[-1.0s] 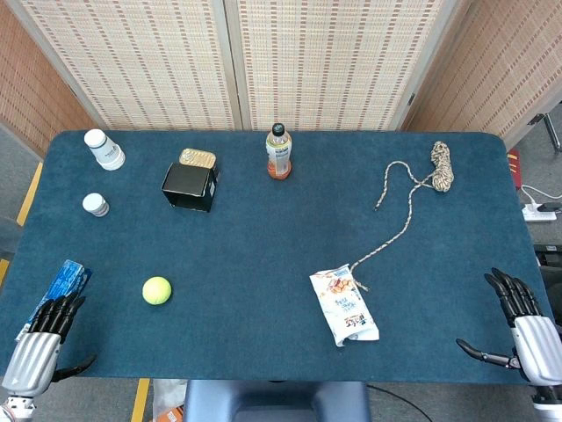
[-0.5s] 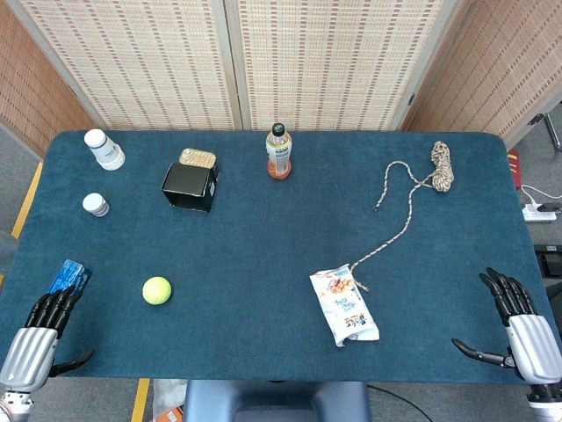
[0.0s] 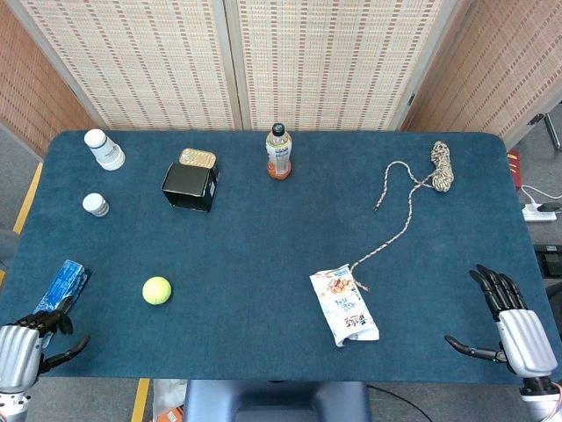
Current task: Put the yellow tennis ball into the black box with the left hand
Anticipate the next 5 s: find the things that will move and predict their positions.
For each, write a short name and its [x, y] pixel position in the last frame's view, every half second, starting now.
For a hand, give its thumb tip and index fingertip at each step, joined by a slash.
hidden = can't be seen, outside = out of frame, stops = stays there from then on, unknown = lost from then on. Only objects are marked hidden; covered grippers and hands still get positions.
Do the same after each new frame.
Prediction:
yellow tennis ball: [156, 290] [156, 290] [156, 290] [156, 290] [156, 290] [167, 272] [172, 254] [179, 231] [183, 214] [188, 192] [187, 197]
left robot hand: [89, 336]/[70, 331] [95, 345]/[84, 355] [127, 335]/[118, 344] [153, 324]/[143, 332] [165, 317]/[155, 325] [170, 291]/[161, 298] [184, 273]/[174, 280] [192, 251]/[183, 258] [204, 242]/[194, 237] [209, 242]/[202, 206] [206, 247]/[201, 209]
right robot hand: [445, 337]/[470, 271] [444, 339]/[468, 273] [445, 340]/[469, 274] [444, 339]/[468, 273] [443, 339]/[466, 273] [441, 340]/[462, 274] [438, 334]/[459, 271] stops

